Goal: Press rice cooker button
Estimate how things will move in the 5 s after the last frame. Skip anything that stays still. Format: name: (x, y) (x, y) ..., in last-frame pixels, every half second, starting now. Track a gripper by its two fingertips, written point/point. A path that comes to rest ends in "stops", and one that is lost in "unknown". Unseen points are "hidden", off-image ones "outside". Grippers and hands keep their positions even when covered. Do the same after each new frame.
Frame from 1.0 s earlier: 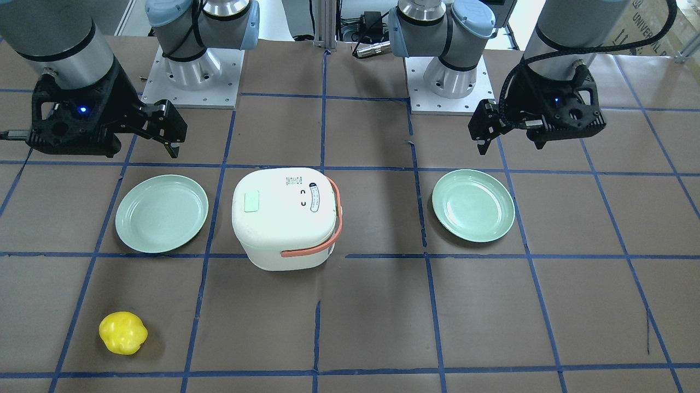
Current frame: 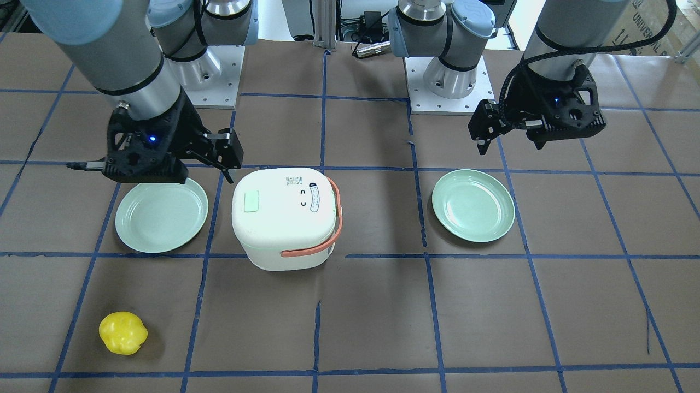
robot's right gripper: (231, 178)/(186, 178) (244, 194)/(243, 194) (247, 205)/(247, 205) (247, 206)/(247, 206) (247, 206)/(247, 206) (248, 206)/(248, 206) (250, 205)/(249, 205) (250, 205)/(249, 205) (247, 196)/(243, 196) (246, 183)/(242, 183) (250, 197)/(248, 197)

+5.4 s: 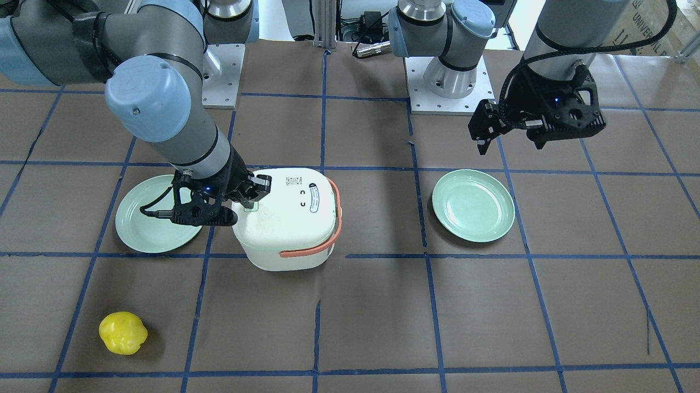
robot's right gripper: (251, 203)/(249, 203) (252, 208)/(250, 208) (253, 209)/(251, 209) (251, 208)/(249, 208) (252, 207)/(250, 207) (252, 206)/(250, 206) (251, 189)/(247, 189) (226, 172)/(198, 172) (203, 162)/(141, 167) (193, 155)/(134, 160) (190, 159)/(131, 164)

